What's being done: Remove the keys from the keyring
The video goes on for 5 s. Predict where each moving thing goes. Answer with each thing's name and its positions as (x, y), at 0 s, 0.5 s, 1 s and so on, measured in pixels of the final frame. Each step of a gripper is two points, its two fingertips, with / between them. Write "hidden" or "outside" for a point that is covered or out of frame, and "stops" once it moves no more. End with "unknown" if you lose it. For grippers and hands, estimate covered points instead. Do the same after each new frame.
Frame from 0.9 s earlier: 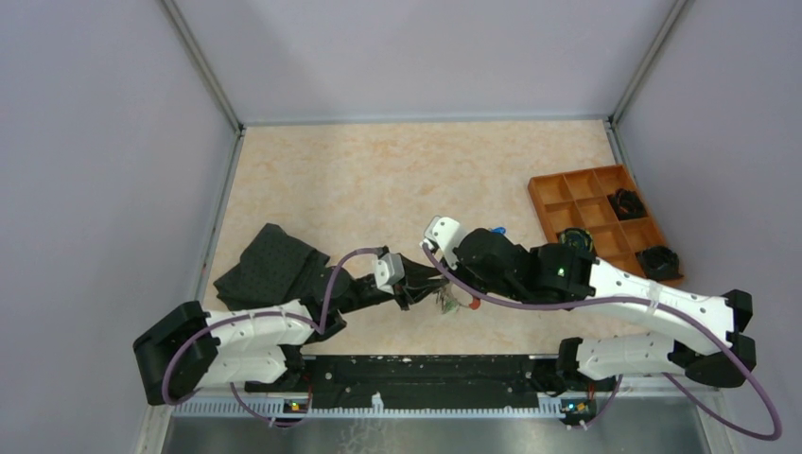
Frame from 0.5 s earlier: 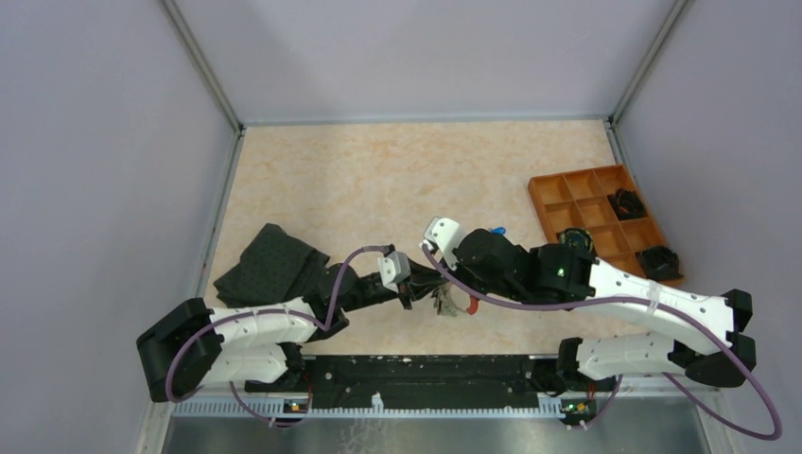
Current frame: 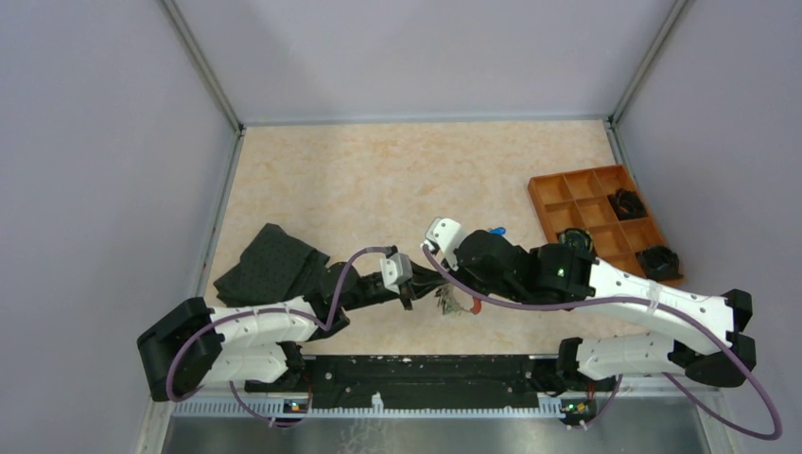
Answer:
large keyring with red grip and tagged keys: (457, 297) (455, 299) (453, 302) (450, 304) (447, 306) (445, 309) (440, 308) (433, 301) (420, 277) (425, 281) (419, 275)
robot's left gripper: (452, 277)/(452, 277) (450, 279)/(450, 279) (448, 282)/(448, 282) (445, 283)/(445, 283) (443, 284)/(443, 284) (442, 285)/(442, 285) (441, 284)/(441, 284) (433, 276)/(433, 276) (419, 249)/(419, 249) (417, 250)/(417, 250) (407, 246)/(407, 246)
robot's right gripper: (460, 272)/(460, 271) (462, 274)/(463, 273) (462, 279)/(462, 278) (459, 282)/(459, 281) (457, 286)/(457, 285) (455, 288)/(456, 287) (459, 292)/(459, 291) (470, 274)/(471, 273) (484, 252)/(485, 252) (495, 248)/(497, 249) (480, 238)/(505, 244)

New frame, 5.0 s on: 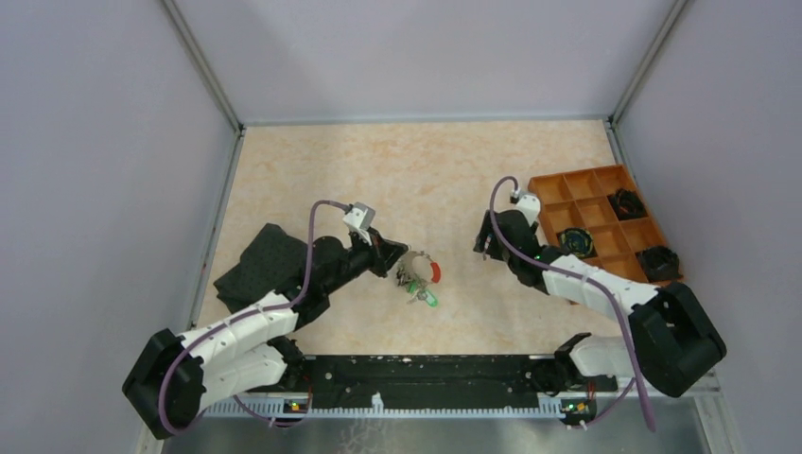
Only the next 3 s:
large keyring with red grip and tagged keys: (419, 275) (407, 255) stops
robot's left gripper: (407, 246)/(407, 246) (390, 223)/(390, 223) (369, 202)/(391, 199) (375, 206)/(401, 205) (367, 212)/(394, 215) (361, 215)/(389, 220) (361, 216)/(389, 222)
robot's right gripper: (479, 238)/(506, 244) (480, 225)/(516, 231) (474, 226)/(510, 229) (472, 215)/(508, 218) (478, 208)/(514, 212) (478, 206)/(514, 208) (474, 214)/(509, 214)

